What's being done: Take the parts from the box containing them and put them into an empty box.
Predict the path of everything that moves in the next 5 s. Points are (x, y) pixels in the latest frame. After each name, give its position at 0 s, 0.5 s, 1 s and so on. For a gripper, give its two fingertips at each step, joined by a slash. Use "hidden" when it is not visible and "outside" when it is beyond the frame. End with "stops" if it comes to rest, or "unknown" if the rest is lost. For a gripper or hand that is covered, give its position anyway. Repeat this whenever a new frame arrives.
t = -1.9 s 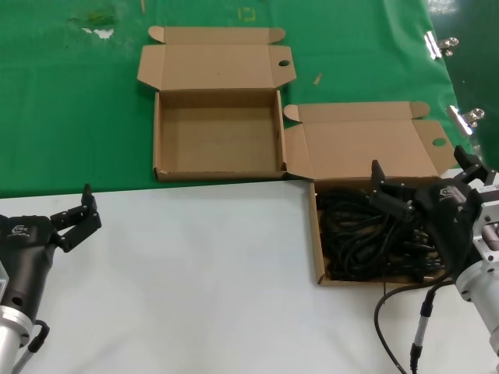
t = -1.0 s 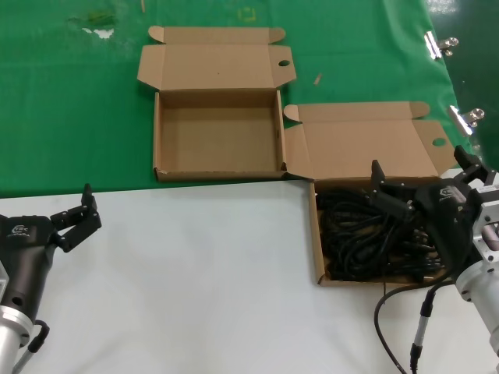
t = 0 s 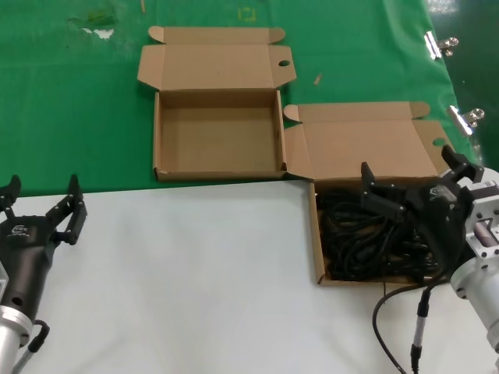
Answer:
robot's left gripper: (15, 178)/(72, 178) (31, 174)/(59, 174) (41, 173)/(50, 173) stops
robot's right gripper: (366, 165)/(444, 148) (359, 141)/(434, 105) (345, 166)/(395, 92) (387, 240)/(379, 154) (427, 225)/(391, 155) (429, 228)/(385, 170) (419, 249)/(376, 189) (418, 251)/(375, 193) (415, 254)/(374, 199) (407, 255)/(372, 208) (392, 255)/(373, 229)

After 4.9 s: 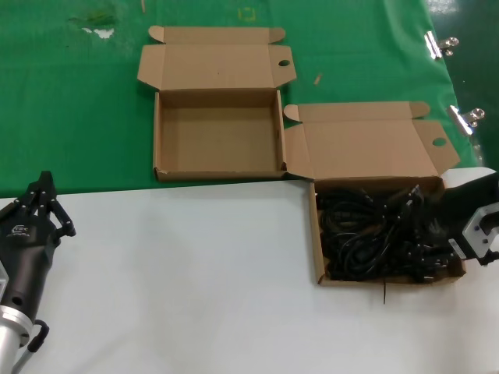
bundled black power cable: (379, 238) (380, 237) (377, 221) (355, 180) (299, 147) (239, 122) (226, 124) (215, 127) (214, 133) (213, 140) (213, 141)
robot's right gripper: (394, 254)/(372, 223) (390, 253)/(382, 241) (385, 237)/(381, 231) (367, 196)/(364, 189) (301, 146)/(299, 139) (242, 133)/(240, 126) (219, 133)/(217, 127) (217, 140)/(215, 134) (219, 144)/(215, 135) (222, 148)/(213, 123) (235, 134)/(226, 84)

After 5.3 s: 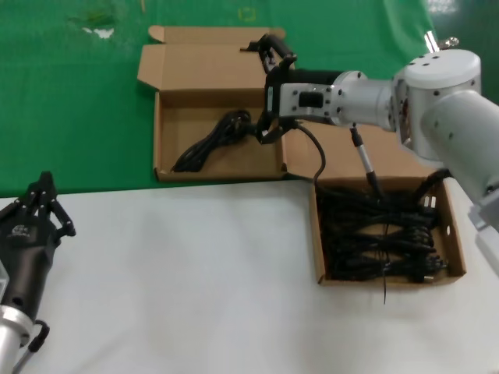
robot's left gripper: (43, 173)/(48, 173) (43, 173)/(48, 173) (43, 173)/(48, 173) (40, 173)/(51, 173) (26, 175)/(64, 175) (10, 180)/(76, 179) outside/(85, 185) stops
robot's right gripper: (240, 120)/(241, 57) (270, 96)/(300, 22) (298, 98)/(344, 27) (298, 100)/(346, 31) (300, 112)/(357, 52) (310, 125)/(375, 75) (327, 137)/(399, 101) (352, 151)/(429, 128) (374, 162)/(453, 149) stops

